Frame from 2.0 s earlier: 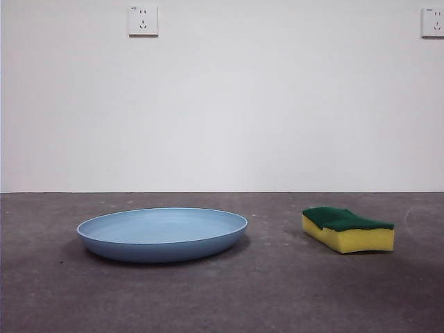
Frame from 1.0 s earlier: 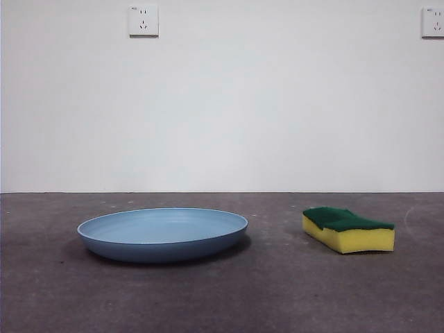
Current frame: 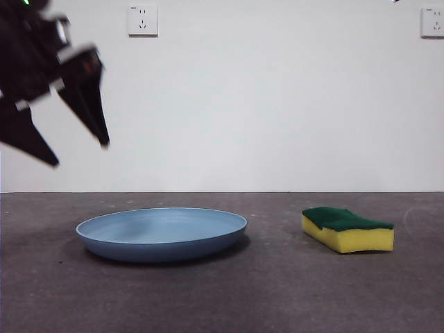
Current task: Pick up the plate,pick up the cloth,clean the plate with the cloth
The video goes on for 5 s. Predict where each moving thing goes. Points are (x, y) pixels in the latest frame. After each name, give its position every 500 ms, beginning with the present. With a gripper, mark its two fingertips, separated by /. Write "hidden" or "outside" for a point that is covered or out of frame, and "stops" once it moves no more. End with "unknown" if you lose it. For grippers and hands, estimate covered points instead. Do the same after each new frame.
blue plate: (162, 234) (162, 234) (152, 204) (125, 121) (105, 65) (100, 56) (119, 118) (181, 169) (233, 158) (248, 155) (234, 165)
yellow and green sponge: (348, 230) (348, 230) (348, 230) (348, 230) (348, 230) (348, 230) (338, 171) (305, 99) (252, 119) (264, 153) (303, 160)
left gripper: (56, 164)/(106, 145) (72, 231)/(109, 226) (80, 203)/(94, 202) (55, 105)/(68, 103) (26, 47)/(39, 43) (17, 38)/(30, 34) (48, 91)/(60, 89) (110, 144)/(121, 144) (152, 139)/(163, 138) (165, 135)/(175, 134) (150, 146)/(160, 146)
right gripper: (393, 1)/(397, 1) (395, 3)/(398, 3) (379, 30)/(396, 33) (333, 104)/(387, 115) (316, 193)/(377, 196) (334, 228)/(356, 225) (332, 170)/(342, 167) (299, 96)/(310, 95) (246, 117)/(257, 117) (256, 157)/(267, 154) (296, 166)/(306, 162)

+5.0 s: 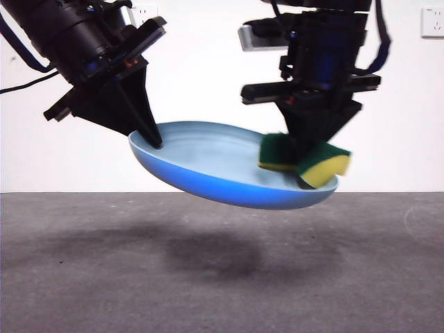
blue plate: (233, 165) (242, 145) (248, 137) (235, 150) (244, 128) (195, 173) (175, 224) (169, 237) stops
yellow and green sponge: (304, 160) (205, 119) (240, 154) (240, 138) (207, 130) (239, 91) (295, 42) (321, 76) (334, 159) (336, 234) (348, 232)
left gripper: (149, 146)/(160, 146) (158, 137)/(169, 137) (166, 124)/(175, 123) (146, 141)/(156, 140) (157, 126)/(166, 125) (121, 154)/(130, 154) (105, 209)/(115, 211) (81, 137)/(116, 134) (52, 15)/(103, 2) (27, 28)/(82, 9) (26, 36)/(81, 18)
right gripper: (297, 165)/(307, 162) (202, 118)/(212, 119) (235, 157)/(246, 155) (239, 139)/(249, 138) (202, 133)/(213, 132) (230, 92)/(241, 91) (286, 40)/(297, 38) (312, 77)/(323, 74) (328, 160)/(339, 157) (322, 239)/(344, 234) (304, 244)/(360, 232)

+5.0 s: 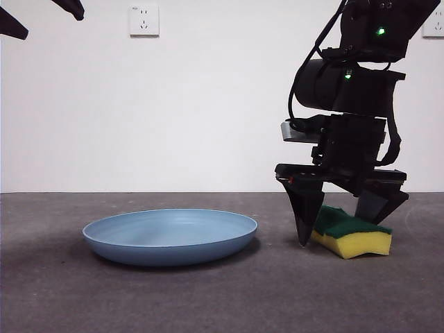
left gripper: (26, 36)/(81, 18) (24, 40)/(78, 23) (44, 31)/(48, 29) (35, 108)/(39, 104) (32, 114)/(36, 110) outside outside outside outside outside outside
right gripper: (303, 246)/(359, 234) (312, 196)/(364, 198) (308, 69)/(312, 70) (355, 132)/(359, 137) (356, 131)/(359, 137) (355, 131)/(358, 137) (356, 131)/(359, 136) (365, 119)/(369, 124) outside outside outside

